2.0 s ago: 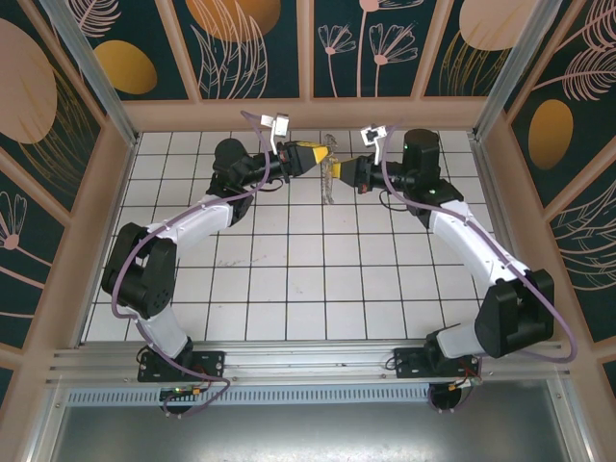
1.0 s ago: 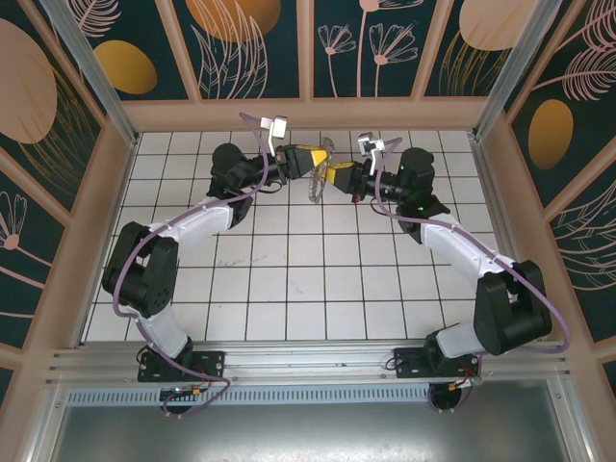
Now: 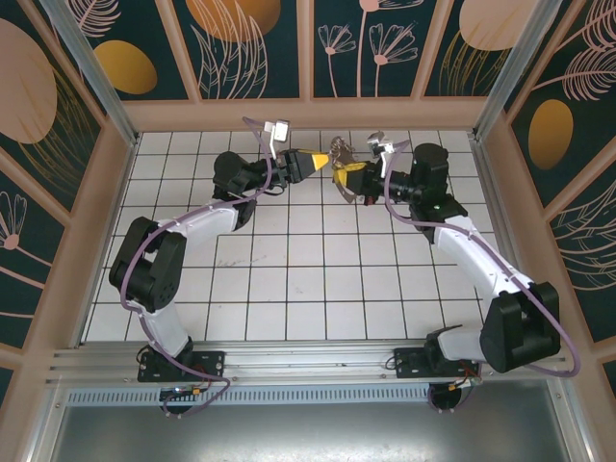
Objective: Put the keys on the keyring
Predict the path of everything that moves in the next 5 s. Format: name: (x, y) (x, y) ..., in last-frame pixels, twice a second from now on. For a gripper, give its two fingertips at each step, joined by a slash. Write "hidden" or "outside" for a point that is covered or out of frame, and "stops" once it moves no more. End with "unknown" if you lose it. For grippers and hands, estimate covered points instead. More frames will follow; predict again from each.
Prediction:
flat metal key holder with small rings: (344, 170) (330, 181) (329, 184) (327, 188) (322, 194) (325, 197) (328, 193) (328, 191) (335, 190) (325, 203) (328, 202)
key with yellow tag: (337, 171) (335, 173) (334, 176) (332, 178) (328, 178) (327, 179) (329, 180) (329, 181) (332, 180) (339, 178) (339, 175)
robot's right gripper: (340, 172)/(340, 171) (336, 175)/(336, 175) (347, 167)/(352, 161) (347, 156)/(352, 151) (345, 186)/(351, 180) (342, 197)/(350, 189) (330, 191)/(338, 182) (327, 185)/(327, 185) (334, 187)/(334, 187) (339, 185)/(340, 185) (333, 185)/(333, 184)

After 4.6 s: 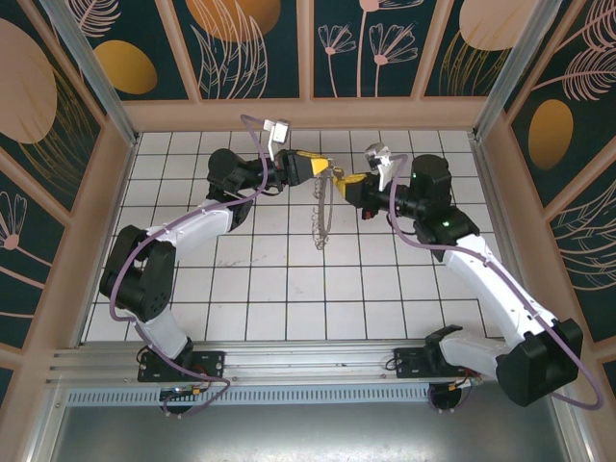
flat metal key holder with small rings: (322, 206) (329, 201) (331, 197) (331, 197) (332, 196) (333, 192) (333, 187) (339, 175) (326, 175) (298, 168) (275, 175)
key with yellow tag: (340, 177) (339, 174) (339, 170) (342, 167) (343, 160) (343, 156) (344, 152) (350, 145) (341, 149) hidden hidden
robot's left gripper: (326, 162)/(326, 162) (326, 162)/(326, 162) (325, 162)/(325, 162) (326, 161)/(326, 161) (326, 160)/(326, 160) (326, 158)/(326, 158) (325, 156)/(325, 156) (324, 156)/(324, 158) (299, 149)/(301, 152) (272, 146)/(280, 149) (262, 147)/(272, 150)
robot's right gripper: (340, 183)/(340, 183) (332, 186)/(332, 186) (339, 175)/(339, 175) (345, 171)/(345, 171) (345, 165)/(345, 165) (345, 161)/(345, 161) (349, 156)/(349, 156) (355, 148)/(355, 148) (345, 152)/(345, 152) (314, 159)/(314, 159) (283, 176)/(283, 176)

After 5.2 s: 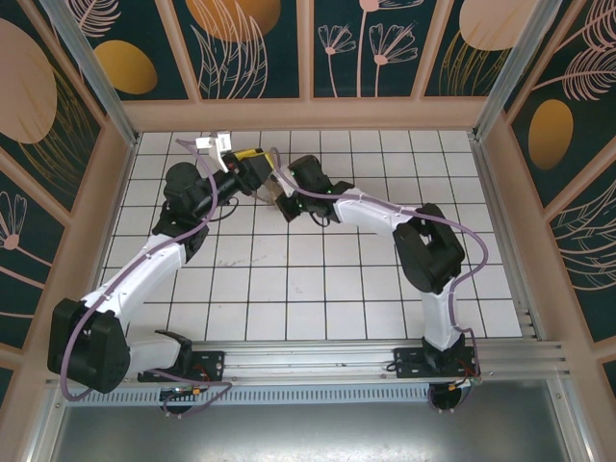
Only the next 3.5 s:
flat metal key holder with small rings: (267, 185) (267, 204) (271, 213) (274, 220) stops
key with yellow tag: hidden hidden (288, 239) (288, 251) stops
robot's left gripper: (261, 151)/(272, 154) (261, 151)/(271, 153) (261, 152)/(272, 154) (262, 152)/(272, 154) (260, 152)/(273, 155) (240, 148)/(265, 150) (177, 179)/(216, 174) (157, 227)/(193, 218)
robot's right gripper: (280, 201)/(280, 201) (286, 230)/(286, 230) (293, 246)/(293, 246) (291, 260)/(291, 260) (292, 258)/(305, 254) (345, 192)/(370, 191) (433, 180)/(463, 196) (439, 211)/(469, 226)

